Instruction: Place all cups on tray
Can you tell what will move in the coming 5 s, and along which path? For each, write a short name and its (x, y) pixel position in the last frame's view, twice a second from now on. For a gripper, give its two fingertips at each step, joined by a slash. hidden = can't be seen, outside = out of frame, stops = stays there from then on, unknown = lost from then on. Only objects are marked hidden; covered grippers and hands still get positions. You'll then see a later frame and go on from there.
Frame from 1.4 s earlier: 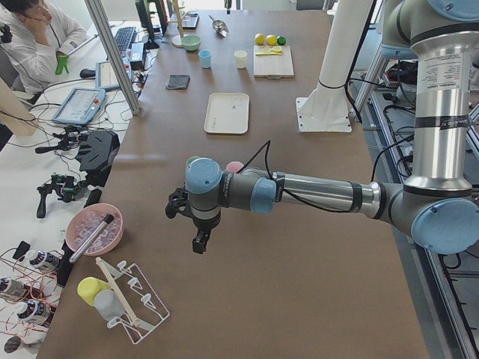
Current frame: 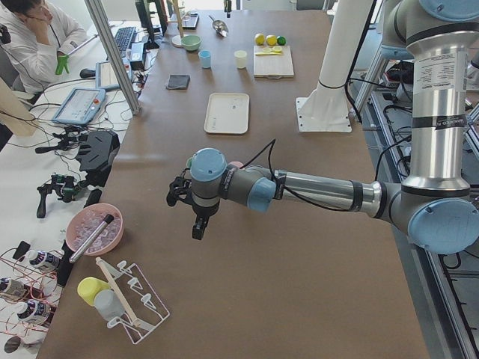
pink cup: (235, 173) (235, 173) (235, 173) (235, 173) (235, 173) (233, 164) (230, 150) (229, 136) (232, 121) (234, 117) (234, 118)
pale yellow cup: (240, 59) (240, 59) (240, 59) (240, 59) (240, 59) (239, 68) (238, 82) (237, 91) hidden hidden hidden
robot's left gripper: (200, 236)/(208, 212) (207, 212)/(212, 190) (217, 197)/(221, 178) (222, 192)/(225, 173) (230, 186)/(232, 168) (235, 183)/(237, 170) (234, 168)/(234, 168) (228, 137)/(228, 136) (231, 122)/(231, 122) (236, 125)/(235, 120) (231, 126)/(229, 112)
robot's right gripper: (229, 21)/(227, 15) (230, 36)/(228, 31) (235, 51)/(233, 46) (240, 57)/(237, 52) (240, 59)/(239, 57) (235, 65)/(235, 64) (235, 81)/(235, 81) (238, 91)/(238, 91) (228, 81)/(228, 77) (206, 59)/(206, 52) (200, 52)/(201, 45)

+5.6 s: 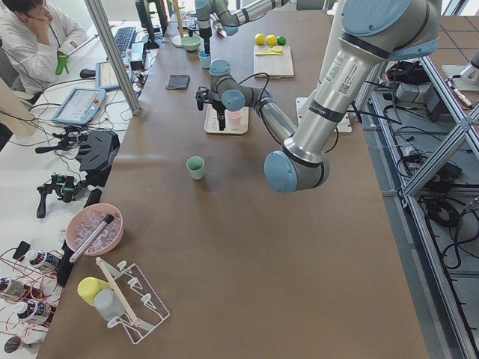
green cup: (195, 168) (195, 168) (195, 168) (195, 168) (198, 156) (204, 134) (210, 117) (217, 117) stops
blue cup: (205, 59) (202, 66) (203, 76) (212, 90) hidden hidden hidden hidden hidden hidden (217, 97)
robot's left gripper: (221, 131)/(219, 117) (196, 159)/(199, 144) (186, 183)/(190, 167) (194, 180)/(196, 164) (197, 167)/(197, 162) (196, 135)/(197, 134) (212, 122)/(212, 121) (218, 121)/(218, 120) (211, 124)/(210, 112) (197, 149)/(201, 134) (187, 201)/(198, 181)
robot's right gripper: (210, 60)/(210, 54) (206, 64)/(206, 62) (203, 76)/(203, 75) (213, 91)/(213, 91) (219, 97)/(219, 96) (214, 85)/(215, 80) (211, 72)/(213, 66) (212, 69)/(214, 63) (211, 64)/(213, 58) (211, 47)/(211, 41) (216, 30)/(215, 23)

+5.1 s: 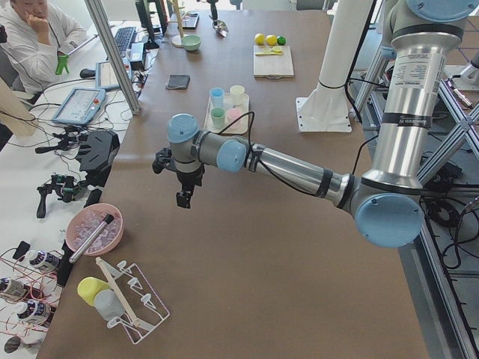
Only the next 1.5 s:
robot's left gripper: (188, 207)/(199, 187) (201, 241)/(213, 218) stops
robot's right gripper: (217, 28)/(215, 22) (223, 19)/(221, 12) stops

